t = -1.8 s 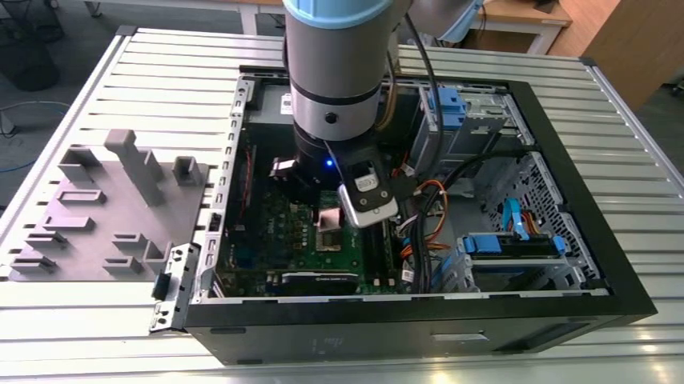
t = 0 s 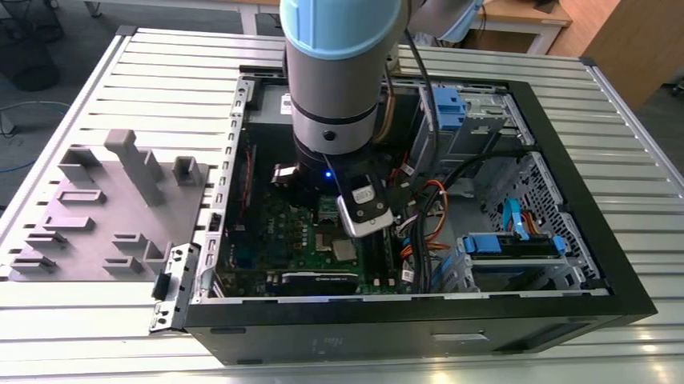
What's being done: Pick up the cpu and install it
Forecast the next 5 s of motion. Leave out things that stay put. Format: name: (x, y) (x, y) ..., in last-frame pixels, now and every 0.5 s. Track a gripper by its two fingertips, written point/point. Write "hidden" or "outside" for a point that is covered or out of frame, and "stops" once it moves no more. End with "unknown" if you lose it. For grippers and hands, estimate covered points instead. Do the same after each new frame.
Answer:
gripper: (344, 225)/(323, 223) (347, 225)/(326, 224) (348, 228)/(326, 226) (348, 230)/(326, 229) (347, 231)/(326, 230) (347, 232)/(326, 230) (348, 232)/(327, 230) (348, 232)/(327, 230) (348, 233)/(327, 232) (353, 235)/(332, 234) (354, 237)/(333, 237)

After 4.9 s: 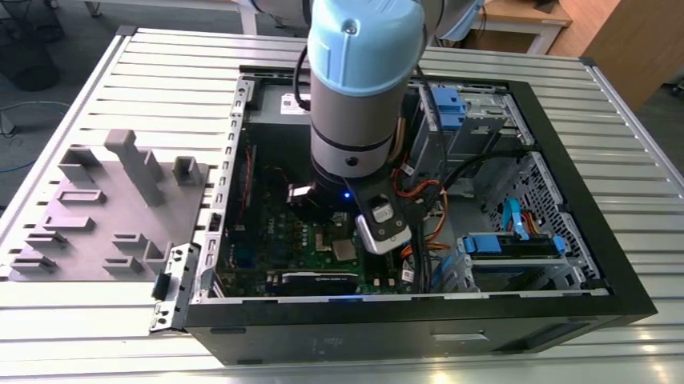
gripper: (354, 237)/(333, 236) (354, 242)/(333, 242) (355, 250)/(334, 250) (359, 251)/(338, 251) (360, 252)/(339, 252) stops

